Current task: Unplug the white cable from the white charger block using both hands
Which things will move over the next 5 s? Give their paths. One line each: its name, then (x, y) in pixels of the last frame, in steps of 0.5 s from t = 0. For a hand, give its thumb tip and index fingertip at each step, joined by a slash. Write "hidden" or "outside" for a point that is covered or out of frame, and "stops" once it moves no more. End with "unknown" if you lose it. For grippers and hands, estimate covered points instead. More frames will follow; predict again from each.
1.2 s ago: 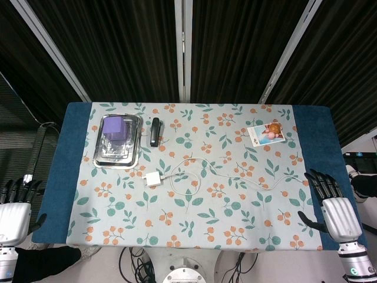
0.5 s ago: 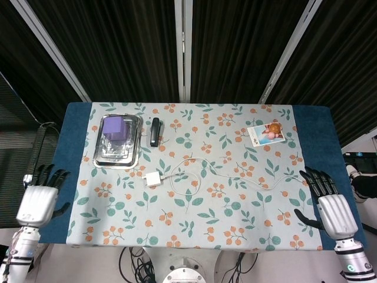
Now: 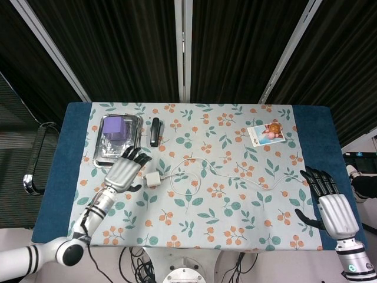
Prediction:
white charger block: (153, 179) (153, 179) (152, 177) (150, 174) (153, 173) (165, 174) (179, 177) (184, 178) (186, 178) (184, 177) (171, 175)
white cable: (217, 176) (217, 176) (217, 176) (216, 176) (217, 176) (221, 177) (226, 177) (227, 177) stops
left robot hand: (141, 186)/(151, 158) (159, 189)/(170, 163) (152, 185)/(159, 161) (149, 183)/(153, 164) (153, 182)/(157, 165) (165, 183)/(169, 166) (179, 185)/(184, 168) (184, 186)/(188, 169) (186, 187)/(190, 169) (185, 186)/(189, 168) (172, 184)/(176, 167)
right robot hand: (296, 209)/(300, 171) (297, 210)/(302, 172) (297, 211)/(303, 172) (298, 211)/(304, 173) (292, 210)/(297, 171) (255, 203)/(255, 173) (212, 193)/(208, 177) (202, 185)/(200, 176) (196, 183)/(196, 176) (197, 182)/(197, 175) (209, 181)/(207, 175)

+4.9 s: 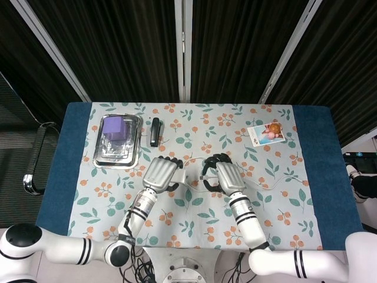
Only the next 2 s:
white charger block: (177, 176) (157, 174) (154, 176) stops
left robot hand: (178, 185)/(182, 167) (156, 183)/(161, 163) (138, 183)/(142, 154) (80, 181)/(75, 149) (47, 205)/(39, 171)
right robot hand: (204, 181)/(203, 175) (221, 183)/(220, 168) (233, 187)/(233, 149) (269, 191)/(271, 151) (294, 206)/(300, 167)

